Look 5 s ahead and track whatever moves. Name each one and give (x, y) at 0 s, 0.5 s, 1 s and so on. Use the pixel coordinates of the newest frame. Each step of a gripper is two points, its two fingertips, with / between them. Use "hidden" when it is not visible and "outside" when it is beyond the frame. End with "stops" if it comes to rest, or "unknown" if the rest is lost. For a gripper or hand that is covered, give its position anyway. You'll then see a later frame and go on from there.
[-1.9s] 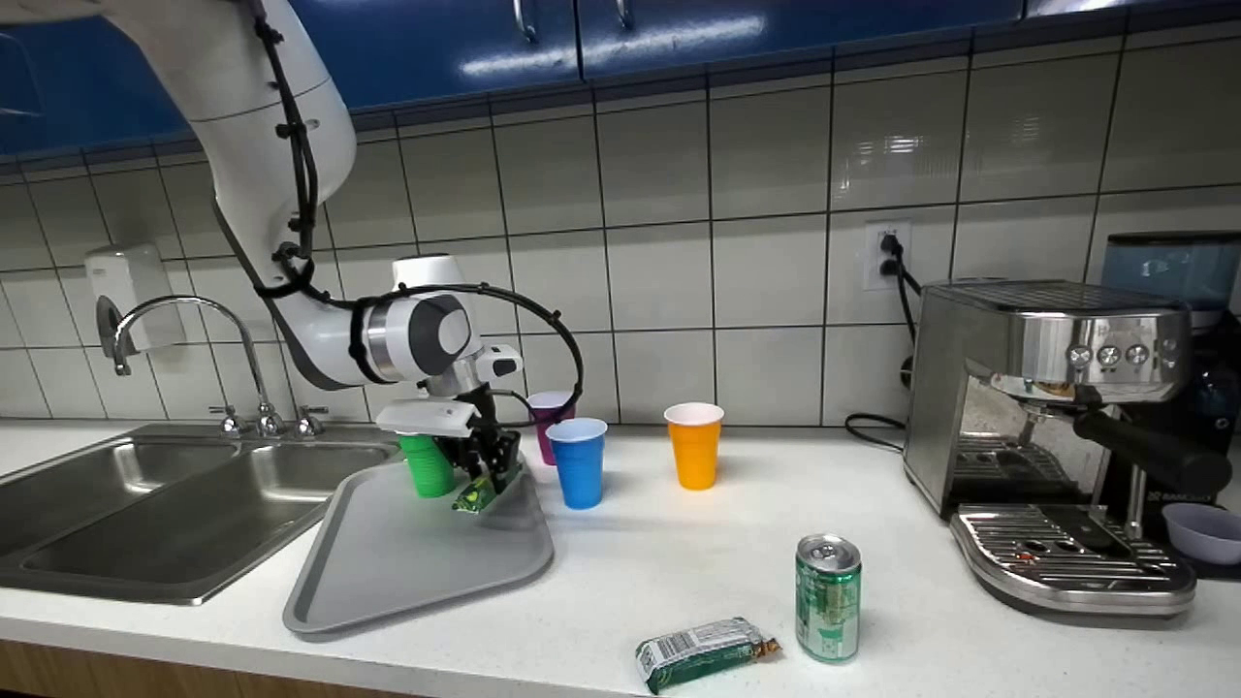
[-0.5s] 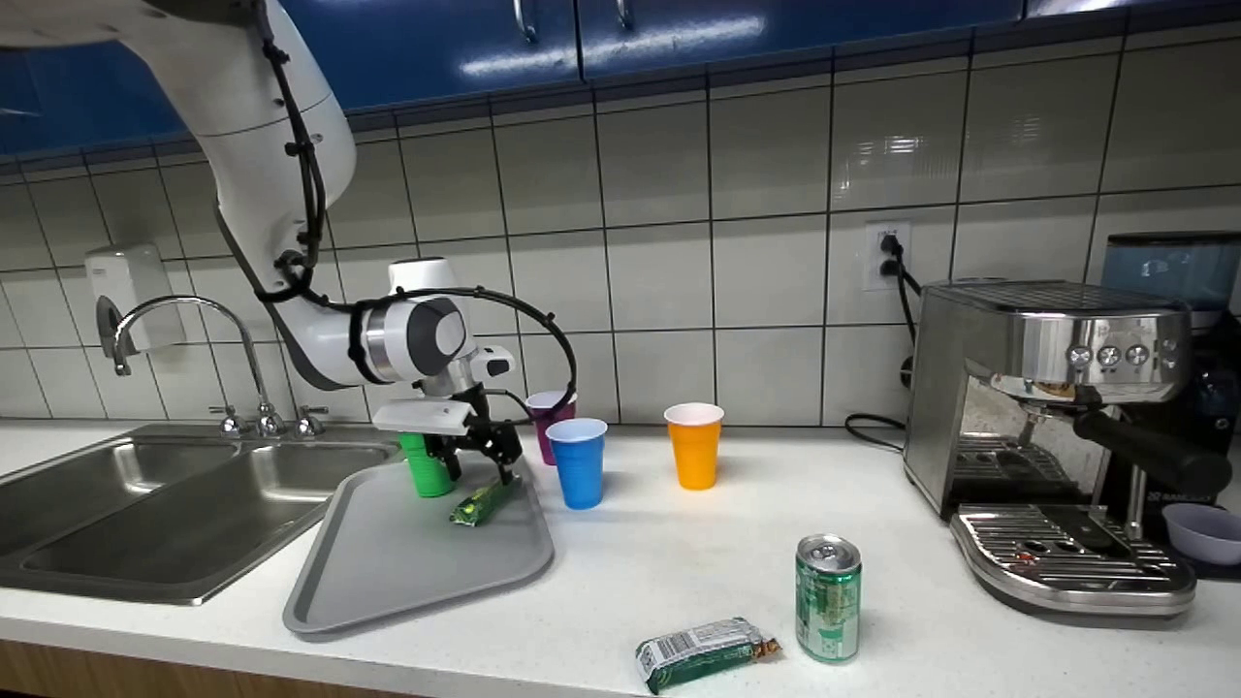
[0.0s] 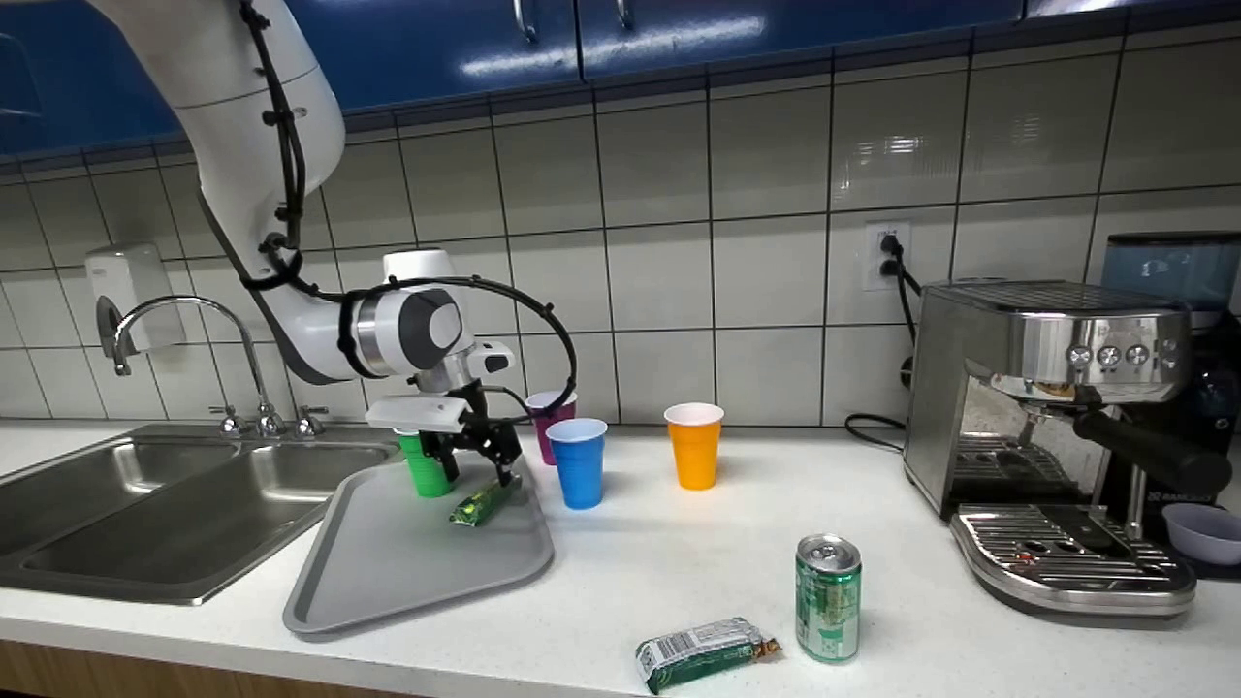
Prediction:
gripper: (505, 482)/(455, 480) (513, 488)/(461, 485) (546, 491)/(493, 487) (589, 495)/(539, 488) (623, 499)/(575, 488) (638, 510)/(595, 493) (648, 529)/(609, 505) (659, 550)/(621, 520) (681, 574)/(644, 535) (693, 608)/(662, 555) (697, 632)/(671, 572)

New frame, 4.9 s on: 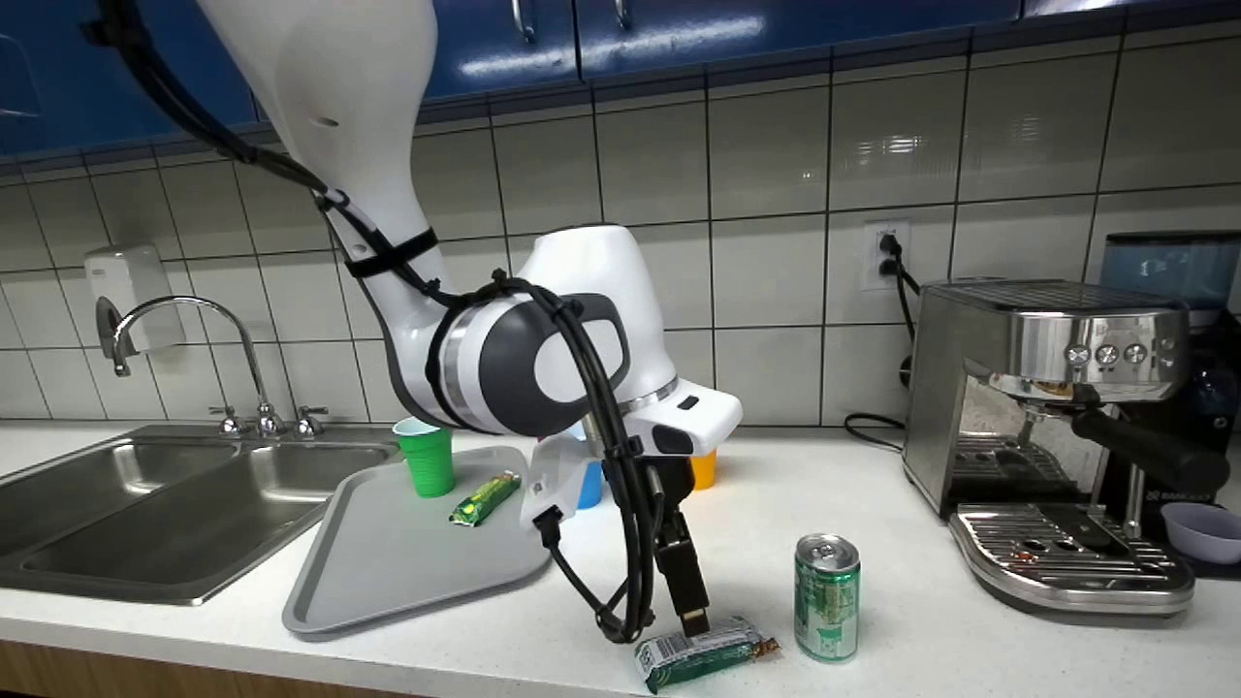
dark green and white snack bar: (704, 653) (704, 653) (704, 653) (704, 652) (704, 648) (702, 639) (687, 617) (655, 587) (622, 565) (595, 549) (566, 536)
gripper: (700, 629)/(673, 569) (690, 633)/(668, 574) (700, 651)/(677, 591) (708, 664)/(684, 603) (711, 672)/(690, 617) (708, 660)/(698, 633) (695, 636)/(683, 612) (667, 594)/(653, 576) (636, 574)/(617, 560) (613, 555)/(592, 546) (584, 540)/(562, 534)

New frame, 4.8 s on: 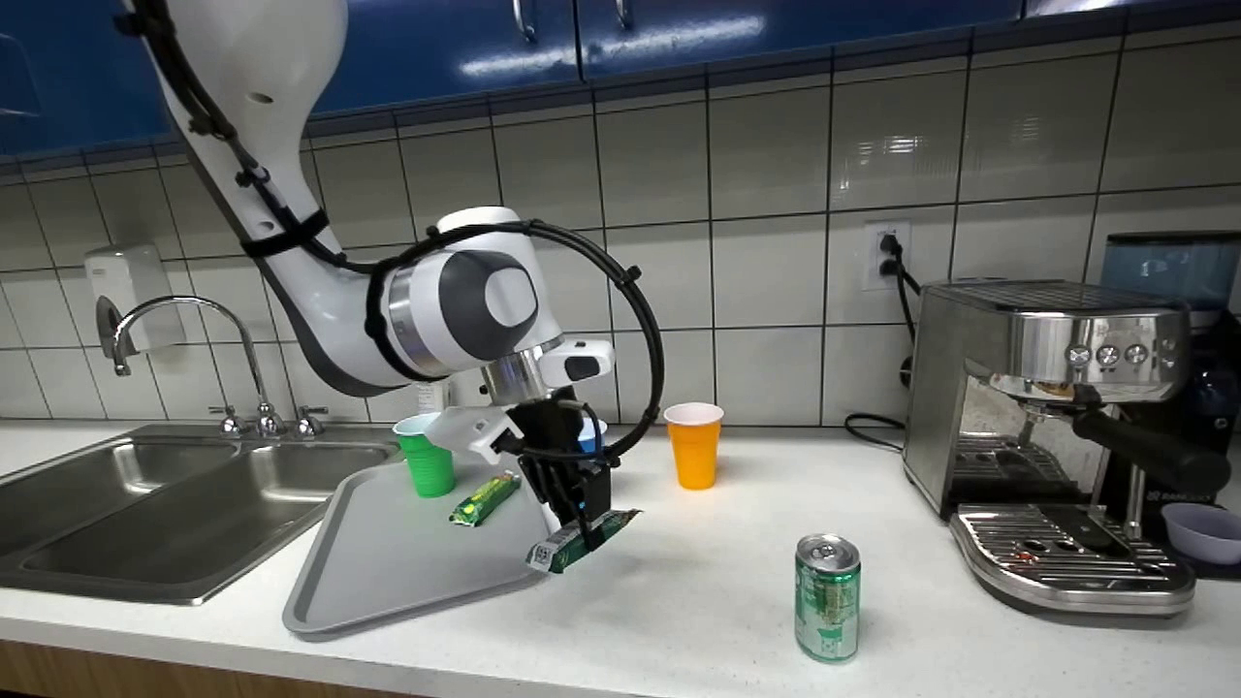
dark green and white snack bar: (580, 539) (547, 531) (513, 523) (480, 516) (443, 514) (404, 517) (375, 528) (371, 535) (373, 542) stops
gripper: (597, 545)/(576, 538) (565, 535)/(544, 530) (533, 524)/(511, 521) (498, 518)/(475, 516) (463, 516)/(438, 516) (424, 517)/(398, 518) (392, 527)/(366, 529) (390, 533)/(364, 536) (395, 533)/(368, 537) (410, 519)/(351, 527) (418, 502)/(356, 510)

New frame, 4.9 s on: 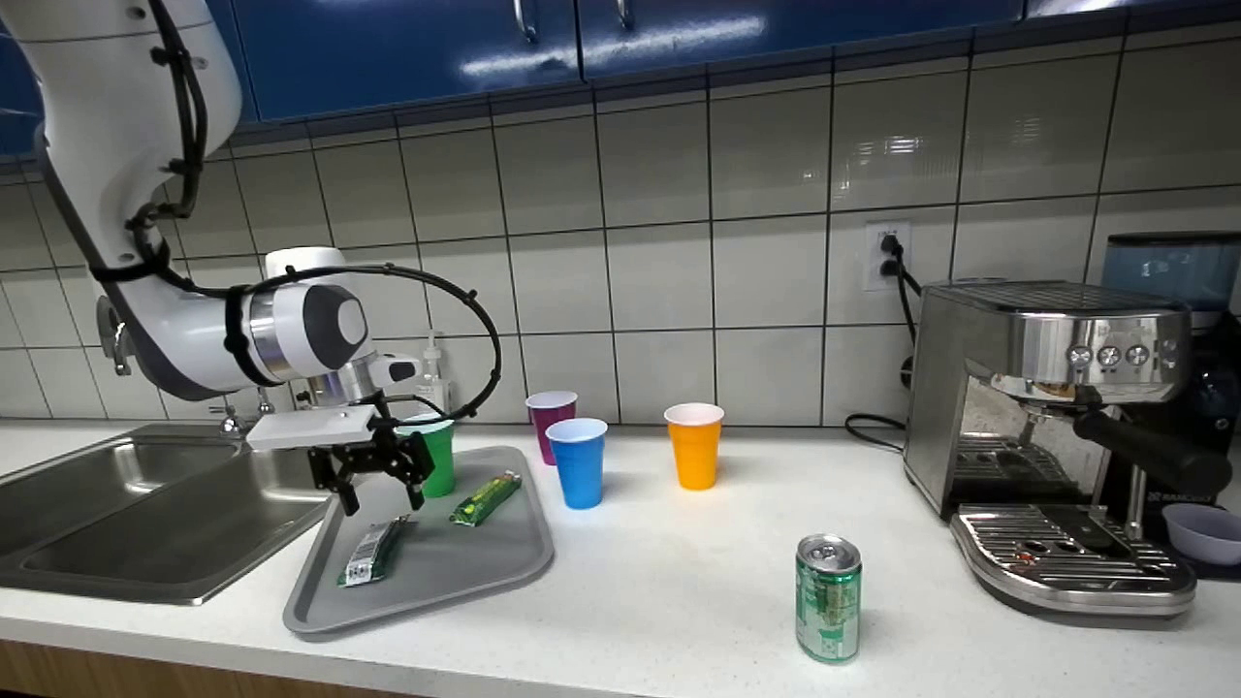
gripper: (417, 505)/(355, 512) (433, 484)/(372, 489) (471, 468)/(411, 470) (519, 456)/(460, 455) (563, 456)/(505, 453) (604, 459)/(550, 452) (650, 467)/(599, 453) (705, 485)/(655, 461) (759, 513)/(708, 479) (800, 553)/(750, 508) (824, 573)/(779, 524)

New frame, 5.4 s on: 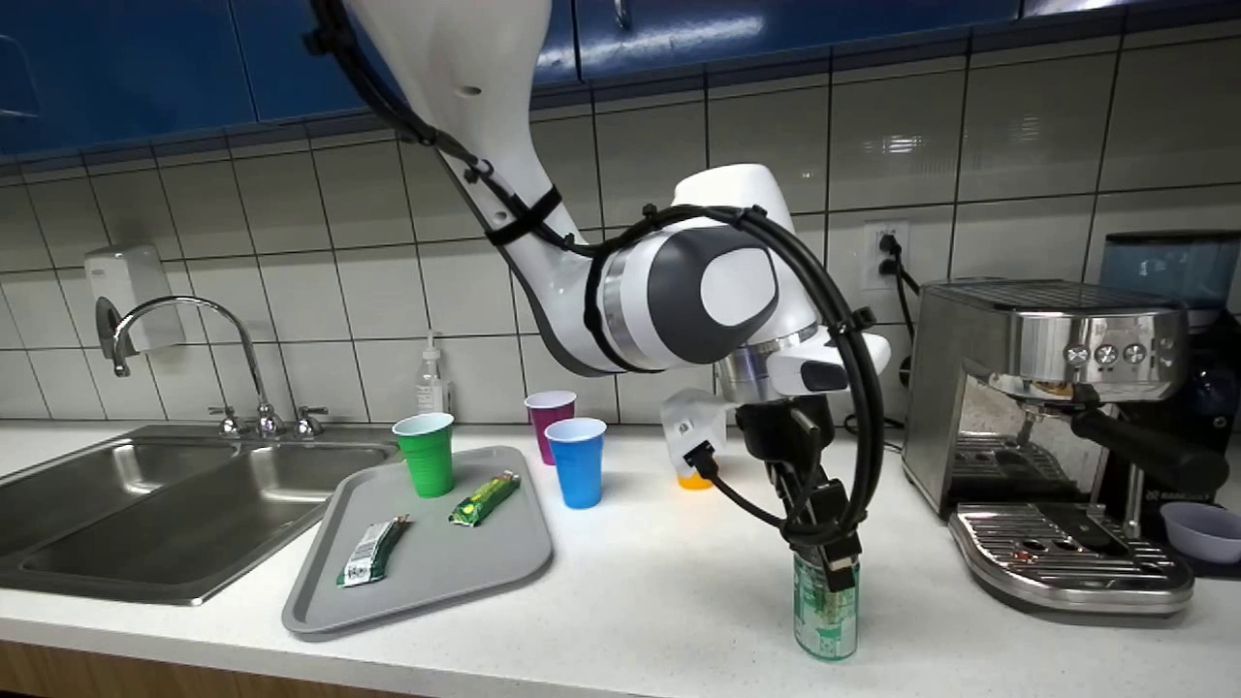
green soda can: (828, 597) (827, 597) (825, 597) (824, 596) (814, 582) (779, 567) (723, 546) (677, 529) (624, 519) (573, 511) (527, 509)
gripper: (845, 586)/(802, 535) (858, 593)/(815, 542) (857, 603)/(819, 558) (851, 600)/(822, 565) (841, 583)/(811, 553) (804, 563)/(774, 539) (747, 541)/(718, 521) (700, 518)/(670, 504) (646, 509)/(617, 497) (591, 498)/(563, 489) (547, 495)/(517, 489)

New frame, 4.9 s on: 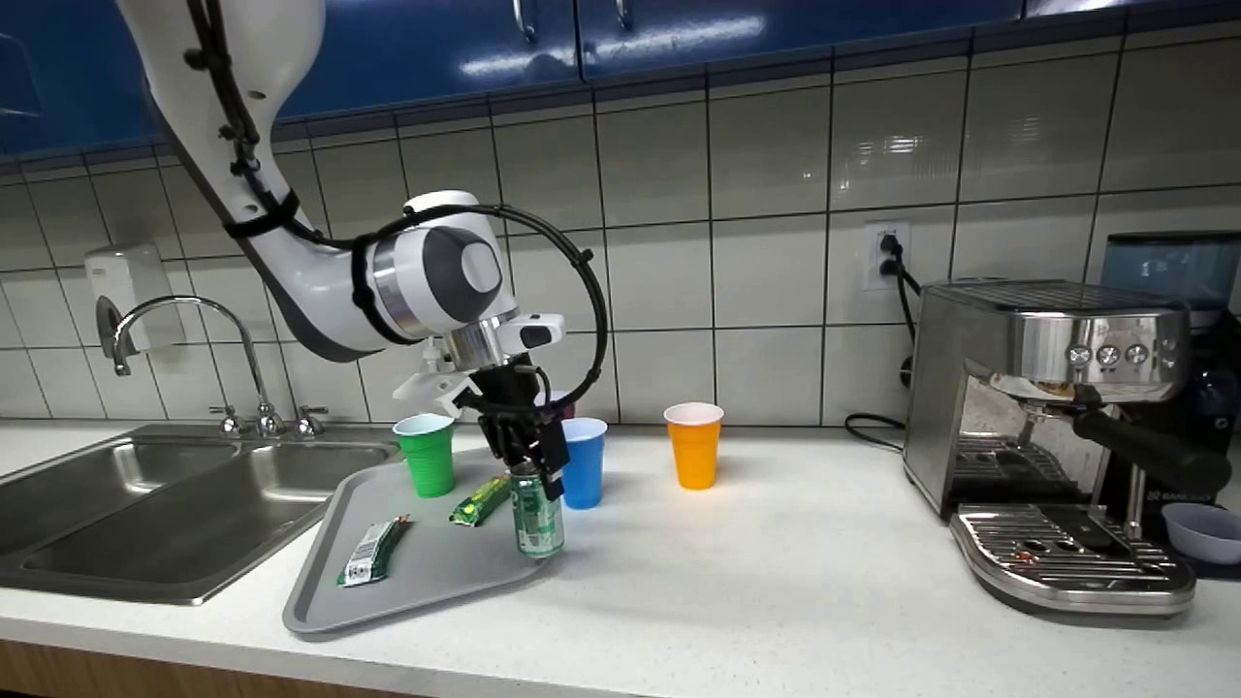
green soda can: (537, 510) (499, 506) (476, 507) (467, 514) (465, 520) stops
gripper: (557, 496)/(528, 489) (519, 493)/(488, 489) (495, 494)/(463, 490) (489, 499)/(456, 496) (488, 503)/(452, 500) (494, 491)/(446, 487) (493, 469)/(446, 464) (487, 446)/(439, 442) (473, 431)/(425, 427) (473, 432)/(424, 428) unknown

